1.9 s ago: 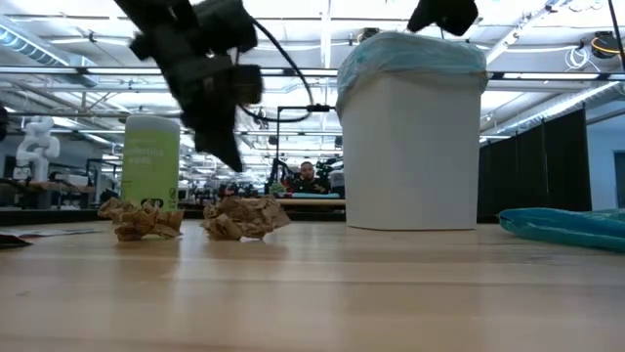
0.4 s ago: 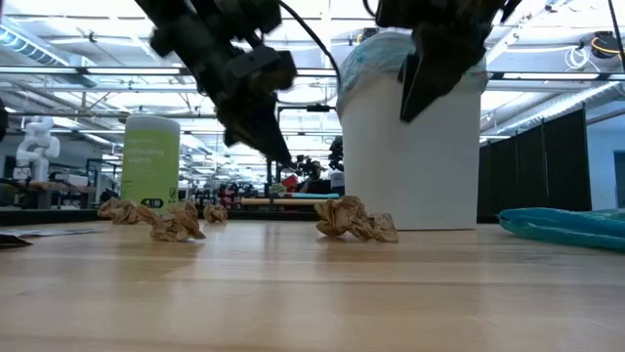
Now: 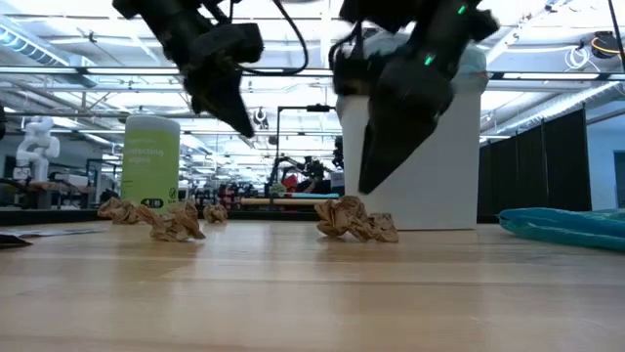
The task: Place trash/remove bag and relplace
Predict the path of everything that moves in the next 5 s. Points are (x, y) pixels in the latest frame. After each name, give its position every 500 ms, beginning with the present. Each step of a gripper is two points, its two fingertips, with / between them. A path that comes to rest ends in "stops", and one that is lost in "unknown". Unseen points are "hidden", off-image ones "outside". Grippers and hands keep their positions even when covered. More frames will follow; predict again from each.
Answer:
large crumpled brown paper: (355, 220) (357, 225) (359, 66) (394, 3) (390, 26) hidden hidden hidden hidden hidden hidden
crumpled brown paper: (173, 223) (173, 223) (174, 224) (196, 223) stops
small brown paper ball: (215, 213) (215, 213) (215, 213) (215, 213) (215, 213) (215, 213) (218, 211) (240, 178) (284, 64) hidden hidden
robot's left gripper: (249, 135)/(249, 135) (154, 185)/(154, 185) (182, 213)/(182, 213) (281, 192)/(281, 192) (244, 154)/(244, 154) (219, 191)/(220, 192) (213, 214)/(222, 217) (239, 186)/(239, 186) (288, 59)/(288, 59) outside (387, 18)/(388, 14)
robot's right gripper: (358, 203)/(359, 203) (353, 237)/(353, 237) (347, 78)/(347, 78) (388, 2)/(388, 2) (393, 28)/(403, 31) (390, 27)/(406, 31) (389, 26)/(406, 30) outside outside stops

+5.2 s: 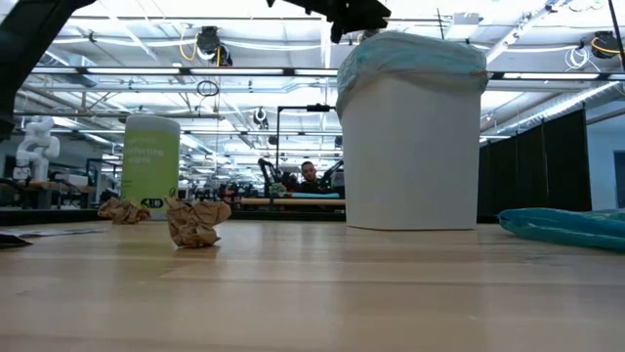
crumpled brown paper: (196, 223) (196, 223) (196, 223) (196, 223) (199, 223) (232, 222) stops
flat white wrapper: (51, 233) (51, 233) (51, 233) (52, 233) (119, 233) (258, 236) (295, 236) (295, 236) (295, 236) (350, 238) (361, 240)
robot's left gripper: (387, 17)/(390, 8) (302, 11)/(302, 10) (205, 7)/(205, 7) (104, 178)/(104, 178) (118, 241)/(118, 241) (296, 246)/(296, 246) (286, 183)/(286, 183) (223, 231)/(223, 231) (242, 224)/(242, 224) (293, 231)/(293, 231) (298, 240)/(298, 240)
robot's right gripper: outside outside outside (412, 3)/(412, 3) (406, 7)/(406, 7) (407, 6)/(407, 6) outside (424, 49)/(424, 49) (381, 117)/(381, 117) (348, 188)/(348, 188) (354, 219)/(357, 209)

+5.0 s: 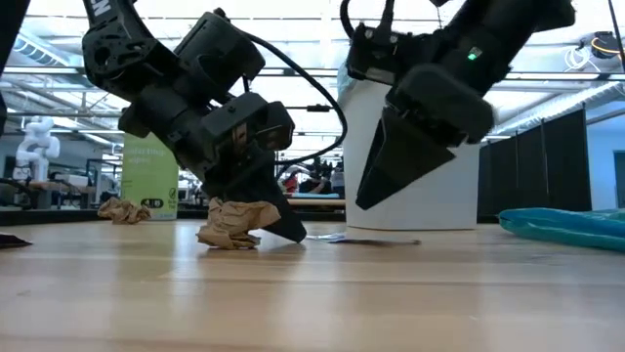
flat white wrapper: (361, 240) (361, 239) (357, 226) (353, 162) (382, 28) (387, 28) hidden hidden hidden hidden hidden
robot's left gripper: (298, 240)/(298, 240) (299, 239)/(299, 239) (301, 233)/(301, 233) (313, 55)/(313, 55) outside outside outside outside outside outside outside
robot's right gripper: (354, 219)/(357, 209) (366, 264)/(369, 239) (379, 255)/(379, 255) (367, 120)/(367, 120) outside (407, 5)/(407, 5) (406, 35)/(410, 35) (399, 28)/(412, 29) (399, 28)/(413, 29) (400, 30)/(414, 30) outside/(391, 11)

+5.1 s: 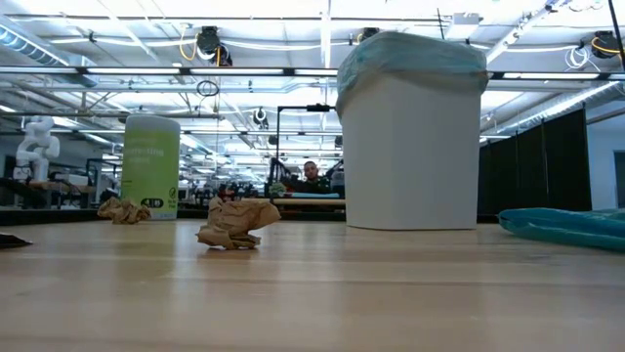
red snack can: hidden hidden hidden hidden hidden hidden hidden (190, 31) (307, 10) (365, 2) (372, 8)

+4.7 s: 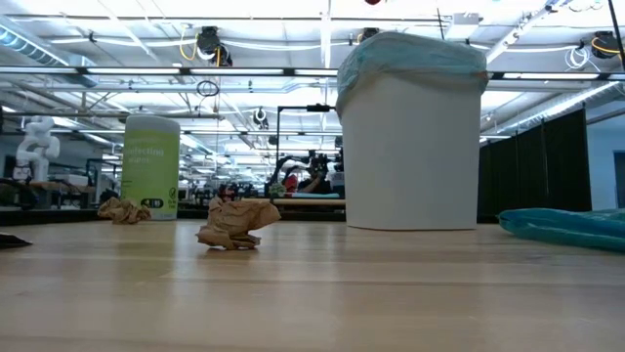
crumpled brown paper: (124, 211) (124, 211) (124, 211) (124, 211) (124, 211) (124, 211) (124, 211) (124, 211) (124, 211) (142, 202) (197, 175)
red snack can: (372, 1) (372, 12) (370, 35) hidden hidden hidden hidden hidden hidden hidden hidden
robot's left gripper: outside outside outside (346, 9)/(354, 8) outside (215, 37)/(215, 37) (154, 113)/(154, 113) (147, 152)/(149, 154) (121, 185)/(130, 189) (124, 203)/(131, 205) (196, 169)/(196, 169)

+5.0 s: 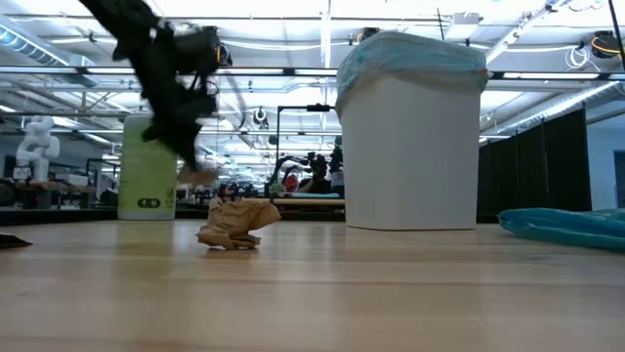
crumpled brown paper: (197, 175) (305, 59) (369, 23) hidden hidden hidden hidden hidden hidden hidden hidden
black and grey wrapper: (10, 241) (10, 241) (10, 241) (10, 241) (10, 241) (10, 241) (10, 241) (10, 241) (10, 240) (13, 240) (59, 193)
robot's left gripper: (196, 169)/(196, 169) (307, 9)/(307, 9) (372, 23)/(372, 23) (377, 20)/(380, 9) (285, 7)/outside (247, 10)/outside (162, 83)/(148, 63) (5, 126)/outside outside outside outside
robot's right gripper: outside outside outside outside outside outside outside/(485, 18) outside/(475, 8) outside/(478, 6) outside outside

